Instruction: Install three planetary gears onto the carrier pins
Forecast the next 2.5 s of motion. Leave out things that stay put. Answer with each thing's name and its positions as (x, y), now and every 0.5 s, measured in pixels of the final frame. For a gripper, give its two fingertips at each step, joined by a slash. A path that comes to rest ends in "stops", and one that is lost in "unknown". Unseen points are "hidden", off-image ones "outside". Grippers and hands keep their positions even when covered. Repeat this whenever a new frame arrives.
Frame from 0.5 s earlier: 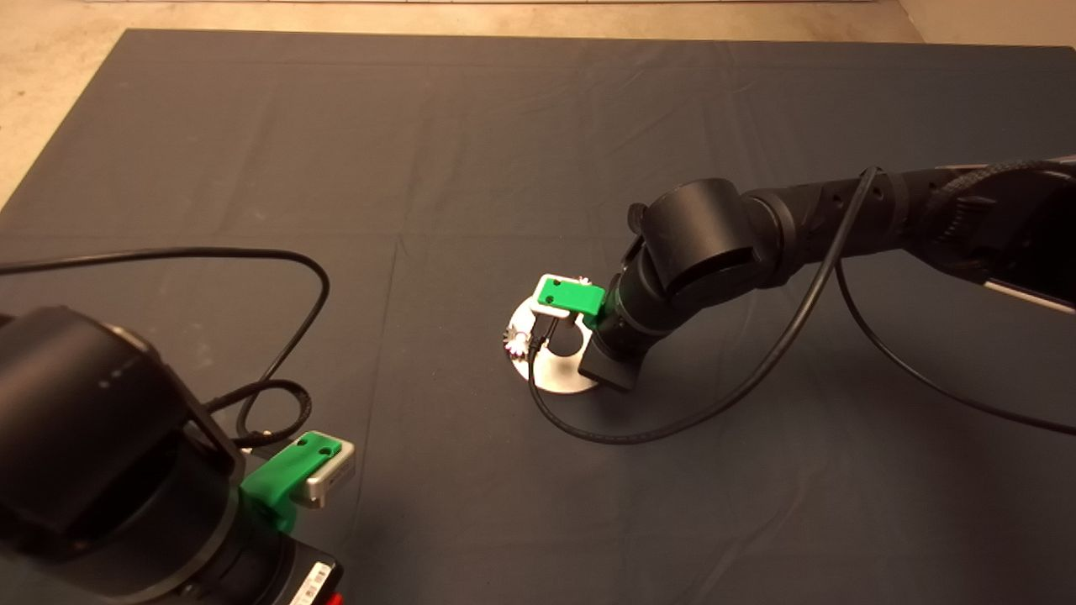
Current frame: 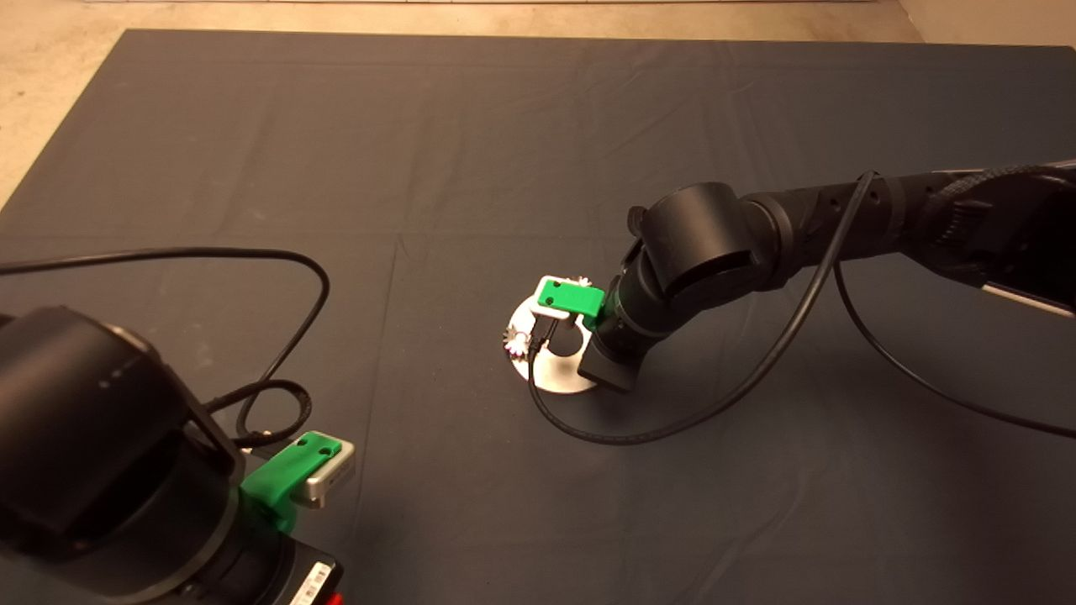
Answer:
robot's right gripper: (591, 369)/(600, 344) (591, 364)/(601, 340) (592, 362)/(603, 336) (591, 363)/(605, 331) (660, 367)/(682, 328) (911, 464)/(963, 435)

